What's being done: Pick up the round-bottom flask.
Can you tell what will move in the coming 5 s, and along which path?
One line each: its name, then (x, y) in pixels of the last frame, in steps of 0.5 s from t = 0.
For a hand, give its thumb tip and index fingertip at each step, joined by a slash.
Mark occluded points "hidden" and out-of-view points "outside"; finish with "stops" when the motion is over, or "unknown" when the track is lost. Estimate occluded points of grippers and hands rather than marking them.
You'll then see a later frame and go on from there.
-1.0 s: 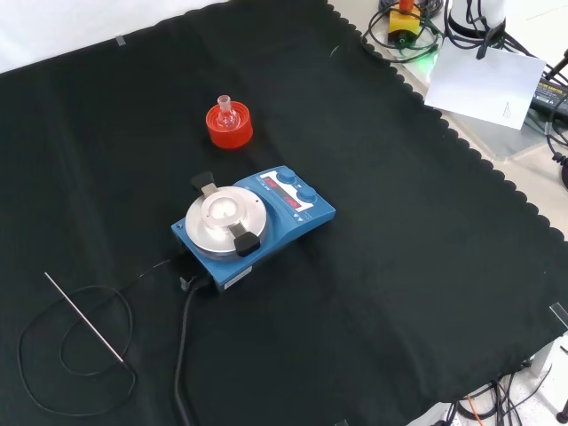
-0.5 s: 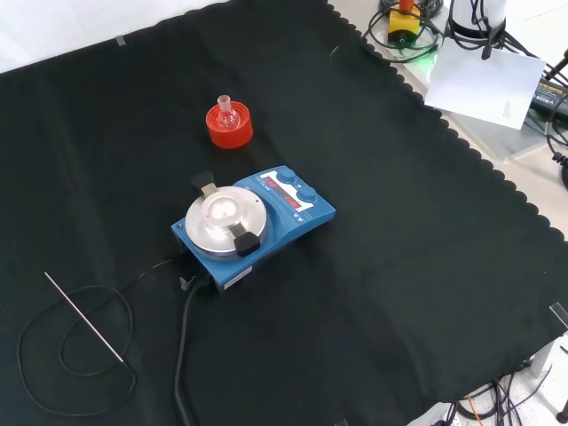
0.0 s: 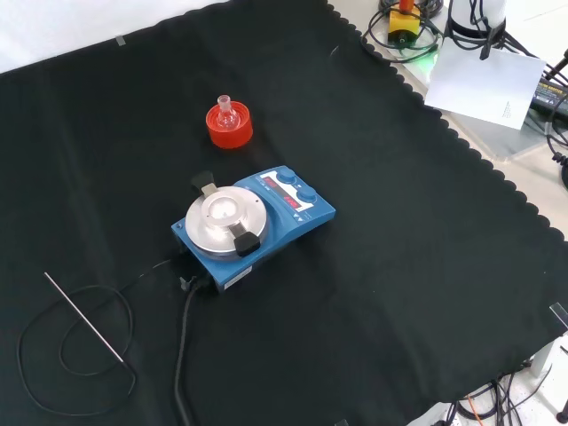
white robot hand: outside outside (270, 4)/(217, 0) (264, 29)/(213, 17) (265, 59)/(215, 47) (266, 79)/(216, 68) (259, 89)/(211, 77) (249, 96)/(206, 84) (245, 102)/(207, 91) (241, 108)/(209, 98) (238, 108)/(214, 99)

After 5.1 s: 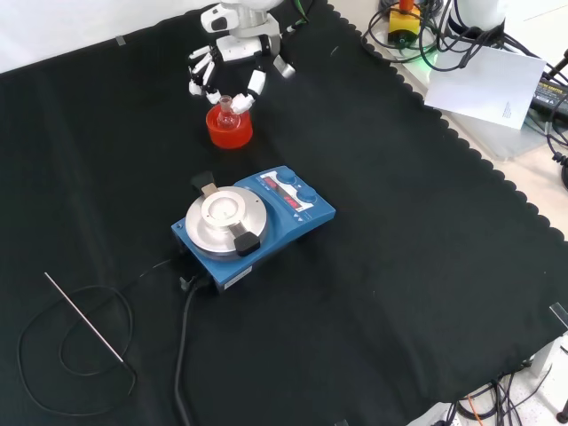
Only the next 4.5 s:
white robot hand: (238, 107)/(215, 99) (237, 106)/(216, 98) (236, 108)/(211, 98) (235, 110)/(207, 99) (234, 115)/(204, 105) (237, 123)/(205, 114) (242, 130)/(210, 122) (242, 131)/(216, 124) (242, 121)/(219, 113) (240, 106)/(218, 99)

